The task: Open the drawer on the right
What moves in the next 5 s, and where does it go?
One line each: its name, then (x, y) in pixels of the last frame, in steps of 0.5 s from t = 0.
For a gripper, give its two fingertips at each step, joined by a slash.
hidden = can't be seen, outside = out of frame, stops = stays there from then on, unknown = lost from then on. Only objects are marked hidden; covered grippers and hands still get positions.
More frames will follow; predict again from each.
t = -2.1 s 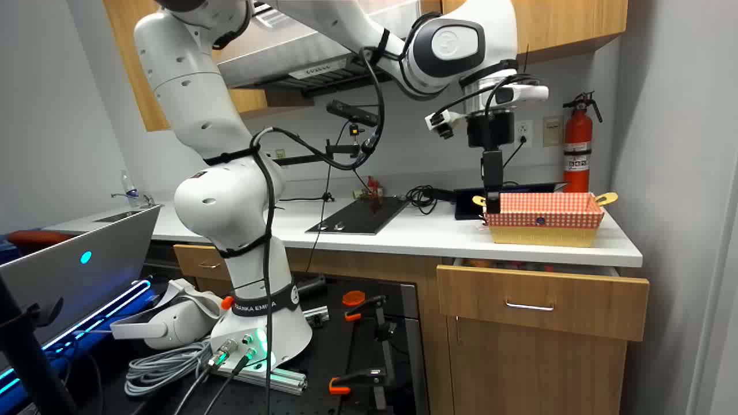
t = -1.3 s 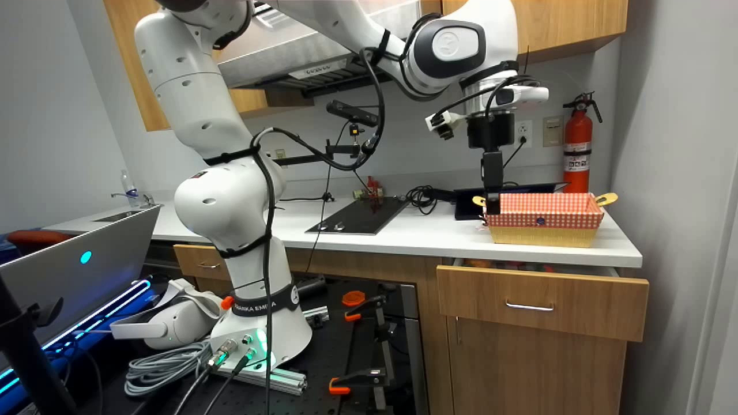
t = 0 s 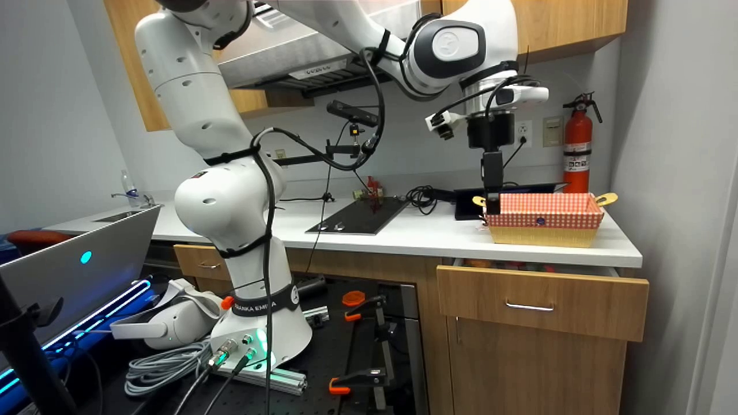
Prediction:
gripper: (495, 213)/(493, 206) (495, 213)/(493, 206) (493, 229)/(491, 219) (501, 253)/(500, 238) (512, 257)/(509, 239) (517, 259)/(516, 244) (518, 254)/(518, 250) (512, 257)/(512, 257) (512, 266)/(512, 266) (511, 273)/(511, 272) (517, 279)/(517, 279)

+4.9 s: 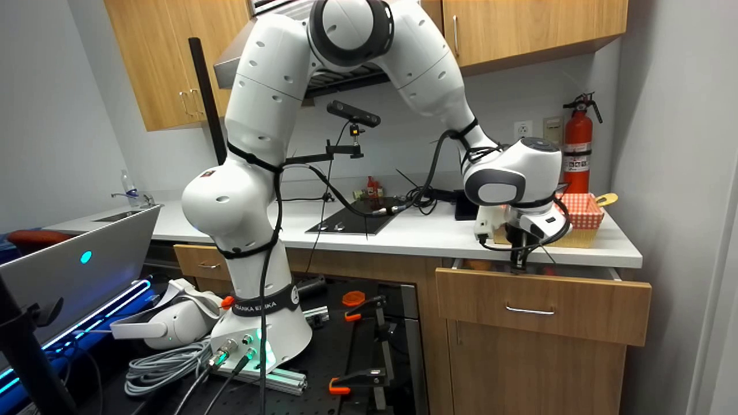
wooden drawer with metal handle: (541, 301) (542, 309) (544, 316) (545, 326) (548, 337) (549, 345) (550, 352) (551, 356) stops
gripper: (515, 276)/(515, 276) (526, 289)/(526, 289) (536, 305)/(536, 305) (541, 322)/(541, 322) (549, 345)/(548, 345) (554, 369)/(554, 369) (558, 395)/(558, 394) (561, 411)/(561, 411) outside outside outside

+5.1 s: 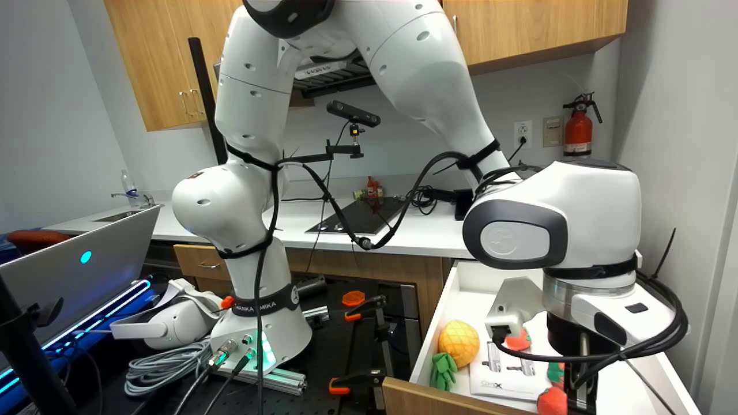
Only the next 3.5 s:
gripper: outside (611, 367)/(611, 367) (613, 276)/(613, 276) (576, 229)/(576, 229) (547, 224)/(541, 213) (544, 227)/(527, 199) (541, 226)/(523, 194) (540, 226)/(522, 194)

